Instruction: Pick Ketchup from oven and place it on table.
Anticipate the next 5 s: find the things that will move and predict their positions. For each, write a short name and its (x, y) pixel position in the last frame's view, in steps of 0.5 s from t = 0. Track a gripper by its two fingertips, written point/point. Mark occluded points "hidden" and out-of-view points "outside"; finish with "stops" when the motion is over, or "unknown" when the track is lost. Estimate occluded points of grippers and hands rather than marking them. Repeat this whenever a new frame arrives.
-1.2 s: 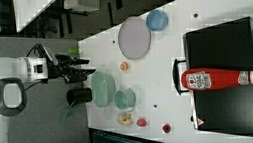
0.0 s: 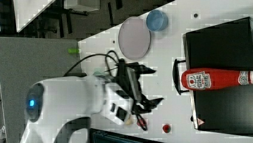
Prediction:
red ketchup bottle: (217, 79) (217, 79) (216, 76) (216, 73) (188, 68) (130, 61) (111, 67) (138, 77) (155, 76) (157, 76) (157, 76)
black robot gripper: (156, 71)/(164, 98) (188, 64)/(193, 95) (193, 64)/(197, 91) (199, 63)/(201, 87) (175, 62)/(178, 82) (119, 61)/(126, 76) (102, 69)/(110, 80) (130, 78)/(137, 87) (150, 77)/(156, 87) (134, 73)/(141, 84) (112, 68)/(120, 81)

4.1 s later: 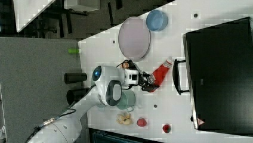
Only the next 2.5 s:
black robot gripper: (153, 77)/(159, 87) (130, 72)/(138, 84) (108, 67)/(116, 81) (89, 62)/(97, 78) (86, 61)/(94, 78) (84, 61)/(93, 77)

